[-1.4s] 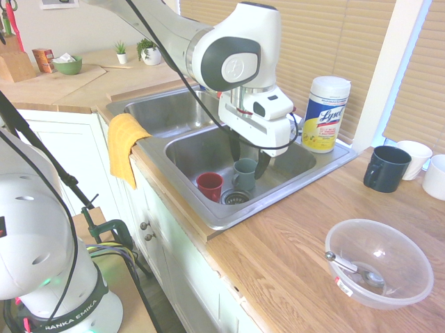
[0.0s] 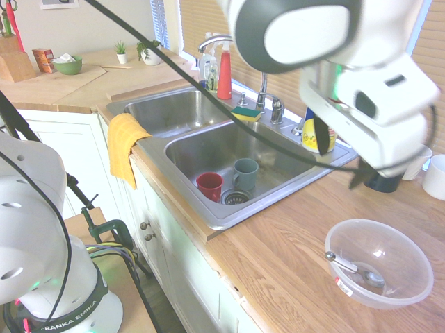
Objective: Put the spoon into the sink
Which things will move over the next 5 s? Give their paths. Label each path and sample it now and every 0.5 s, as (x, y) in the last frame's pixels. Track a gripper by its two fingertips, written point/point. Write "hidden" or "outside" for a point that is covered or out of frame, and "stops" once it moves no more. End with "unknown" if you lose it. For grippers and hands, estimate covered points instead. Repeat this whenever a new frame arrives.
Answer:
metal spoon: (356, 270) (356, 270) (356, 270) (356, 270) (356, 270) (355, 269) (354, 269) (354, 269) (353, 269) (352, 267) (361, 260)
clear plastic bowl: (379, 264) (379, 264) (379, 264) (379, 264) (378, 263) (377, 261) (375, 259) (375, 259) (374, 259) (372, 258) (370, 257)
gripper: (359, 188)/(330, 157) (381, 230)/(349, 194) (386, 259)/(350, 219) (396, 270)/(356, 227) (388, 267)/(349, 226) (371, 271)/(336, 232) (370, 277)/(335, 237) (369, 279)/(339, 242) (356, 277)/(339, 255) (348, 268)/(345, 265) (363, 271)/(361, 269)

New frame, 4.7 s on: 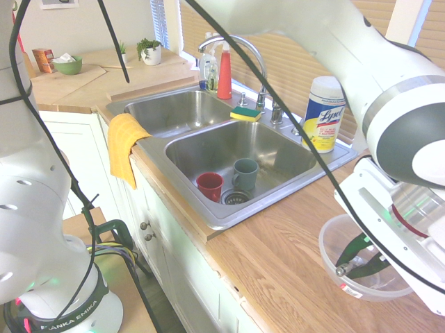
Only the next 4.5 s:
metal spoon: (351, 266) (370, 255) (335, 218) (286, 173) (255, 151) (253, 164) (250, 177) (249, 183) (250, 185) hidden
gripper: (350, 270)/(349, 269) (371, 262)/(369, 260) (344, 215)/(343, 213) (276, 155)/(275, 154) (252, 153)/(251, 153) (252, 165)/(251, 164) (249, 181)/(248, 181) (251, 185)/(250, 185) (251, 188)/(251, 188) (254, 189)/(250, 187)

